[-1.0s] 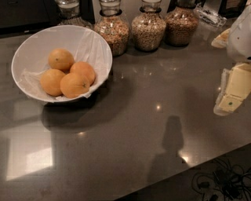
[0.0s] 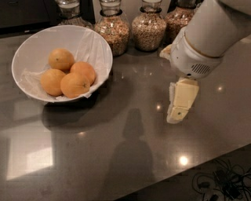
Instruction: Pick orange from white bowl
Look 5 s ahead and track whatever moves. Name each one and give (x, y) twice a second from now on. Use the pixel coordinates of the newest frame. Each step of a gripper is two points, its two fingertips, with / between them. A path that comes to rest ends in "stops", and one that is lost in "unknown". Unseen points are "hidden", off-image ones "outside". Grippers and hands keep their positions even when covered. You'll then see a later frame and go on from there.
robot gripper: (170, 121)/(160, 55) (153, 124)/(140, 59) (143, 126)/(132, 60) (123, 128)/(118, 62) (98, 127)/(99, 60) (95, 127)/(97, 60) (85, 124)/(94, 58) (71, 117)/(91, 56) (65, 115)/(88, 56) (60, 101)/(77, 61) (59, 95)/(75, 59)

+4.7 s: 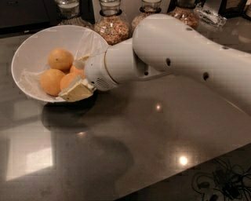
robot gripper: (59, 95)/(73, 64) (59, 94)/(76, 57) (58, 99)/(79, 50) (56, 94)/(76, 52) (58, 90)/(76, 56) (59, 94)/(77, 60) (58, 95)/(76, 65) (60, 94)/(77, 66) (60, 94)/(77, 66) (61, 93)/(77, 67) (62, 91)/(77, 70)

